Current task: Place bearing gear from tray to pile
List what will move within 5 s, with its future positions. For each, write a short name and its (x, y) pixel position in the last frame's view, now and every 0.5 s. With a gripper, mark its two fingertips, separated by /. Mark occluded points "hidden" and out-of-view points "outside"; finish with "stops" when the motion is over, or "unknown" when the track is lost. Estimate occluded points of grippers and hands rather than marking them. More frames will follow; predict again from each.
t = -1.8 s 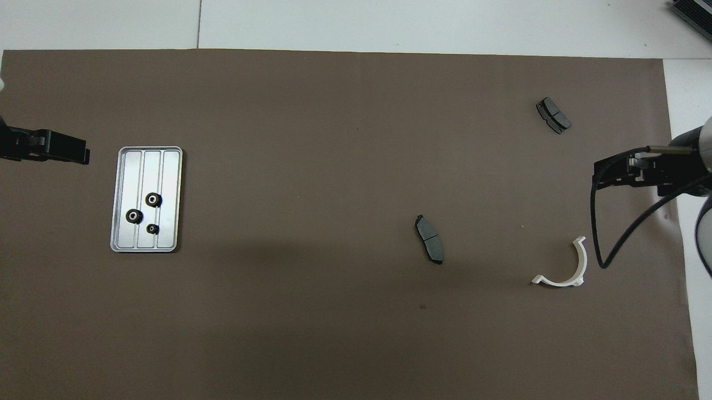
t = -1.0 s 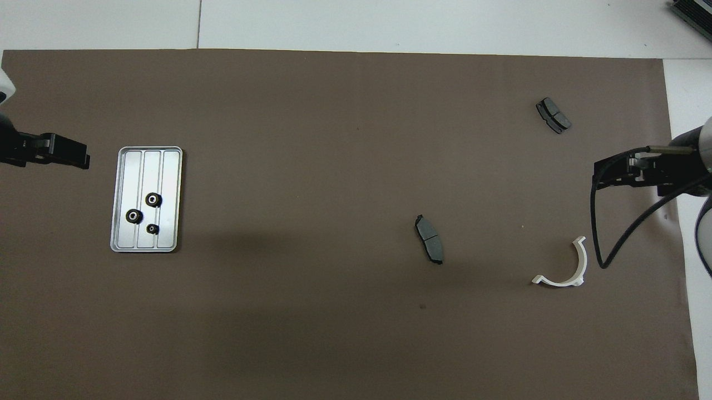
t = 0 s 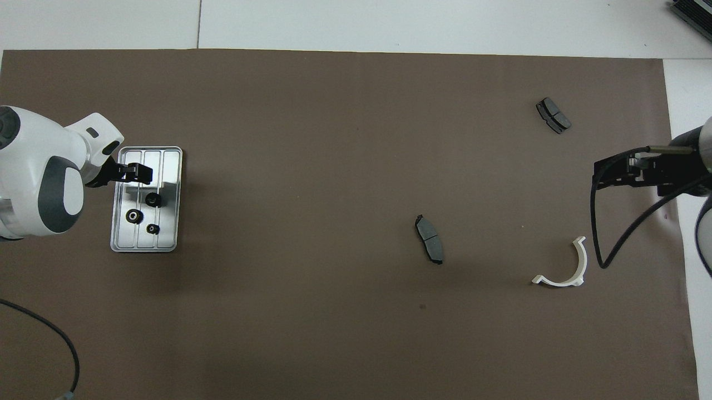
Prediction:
black bearing gear: (154, 200) (154, 200) (154, 200) (154, 200) (154, 200) (160, 192) (207, 183) (280, 197) hidden hidden (346, 222)
robot's left gripper: (143, 177)/(103, 178) (159, 184)/(126, 184) (159, 189)/(131, 189) (160, 192)/(138, 192) (158, 192)/(142, 192) (154, 185)/(139, 185) (212, 168)/(197, 172) (305, 190)/(290, 196) (338, 205)/(324, 209) (360, 207)/(328, 216) (299, 174)/(258, 188)
robot's right gripper: (660, 188)/(599, 182) (660, 188)/(599, 182) (660, 188)/(599, 182) (660, 188)/(599, 182) (660, 188)/(599, 182) (660, 188)/(599, 182) (660, 188)/(599, 182) (661, 188)/(599, 182) (658, 190)/(596, 184) (647, 182)/(587, 177) (573, 172)/(517, 169)

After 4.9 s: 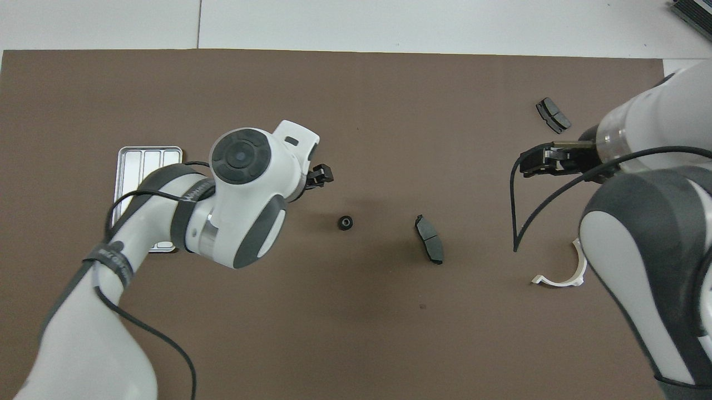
small black bearing gear: hidden (152, 229) (152, 229) (152, 229) (152, 229) (152, 229) (152, 229) (152, 229) (152, 229) (149, 217) (189, 201)
robot's left gripper: (316, 179)/(276, 193) (189, 183)/(145, 191) (164, 218)/(126, 225) (164, 221)/(132, 228) (162, 220)/(135, 226) (163, 220)/(139, 225) (159, 222)/(141, 226) (157, 222)/(143, 225) (154, 222)/(144, 225) (151, 211)/(141, 213) (190, 195)/(180, 198)
robot's right gripper: (585, 173)/(529, 170) (480, 173)/(431, 174) (411, 187)/(367, 188) (371, 208)/(332, 209) (364, 225)/(328, 227) (360, 221)/(331, 222) (355, 217)/(340, 217) (415, 185)/(399, 184) (473, 180)/(459, 180) (535, 185)/(520, 187) (552, 193)/(538, 195)

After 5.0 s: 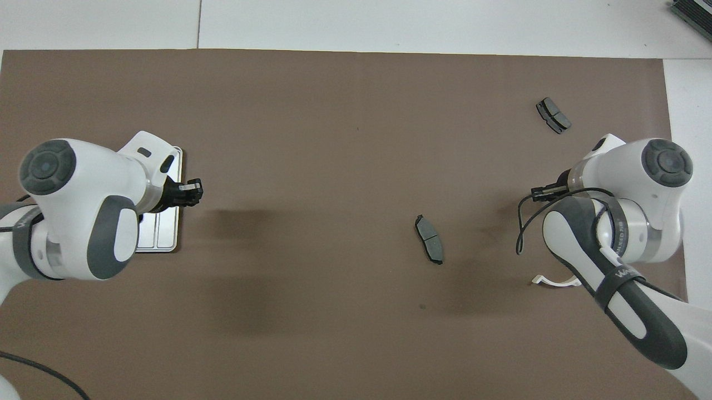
small black bearing gear: (190, 201) hidden hidden hidden (327, 224) (327, 224) hidden hidden hidden hidden hidden
robot's left gripper: (193, 195)/(183, 198) (286, 217)/(277, 221) (331, 217)/(321, 222) (339, 210)/(315, 222) (267, 180)/(241, 193) (153, 188)/(126, 196) (144, 203)/(118, 209) (136, 205)/(110, 211) (140, 209)/(117, 213) (140, 211)/(122, 215) (140, 210)/(125, 212)
robot's right gripper: (552, 193)/(538, 195) (557, 191)/(535, 195) (567, 178)/(527, 185) (554, 166)/(511, 171) (477, 181)/(434, 182) (405, 197)/(362, 198) (364, 211)/(327, 214) (341, 222)/(313, 225) (338, 218)/(317, 220) (336, 218)/(320, 219) (348, 204)/(339, 205)

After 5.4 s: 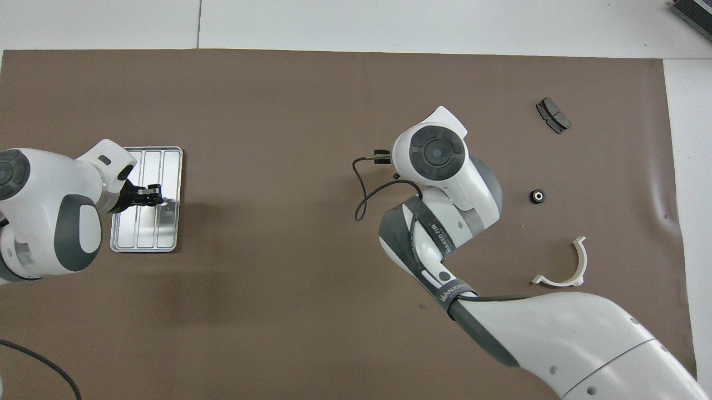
black bearing gear: (150, 200) (247, 208) hidden hidden (313, 220) (313, 220) hidden hidden hidden hidden hidden
robot's left gripper: (156, 195)/(142, 198) (250, 202)/(236, 207) (309, 216)/(295, 221) (320, 204)/(292, 215) (249, 167)/(219, 178) (152, 171)/(119, 175) (99, 171)/(58, 174) (60, 172)/outside stops
robot's right gripper: (411, 154)/(401, 154) (477, 130)/(467, 129) (490, 135)/(479, 134) (501, 131)/(465, 129) (470, 140)/(427, 140) (408, 169)/(365, 168) (352, 205)/(312, 207) (341, 208)/(304, 210) (323, 214)/(295, 217) (323, 217)/(299, 220) (321, 216)/(303, 218)

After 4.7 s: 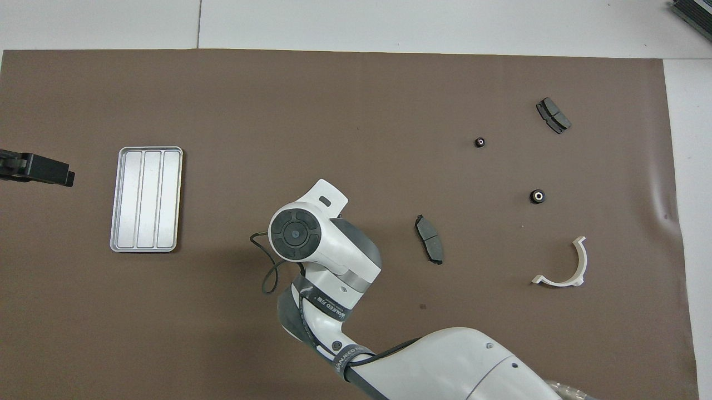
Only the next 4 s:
robot's right gripper: (323, 219)/(302, 221) (320, 215)/(306, 217) (356, 182)/(341, 182) (457, 183)/(442, 184) (498, 203)/(483, 205) (513, 215)/(494, 218) (532, 198)/(491, 204) (594, 166)/(542, 169) (647, 170)/(586, 171)

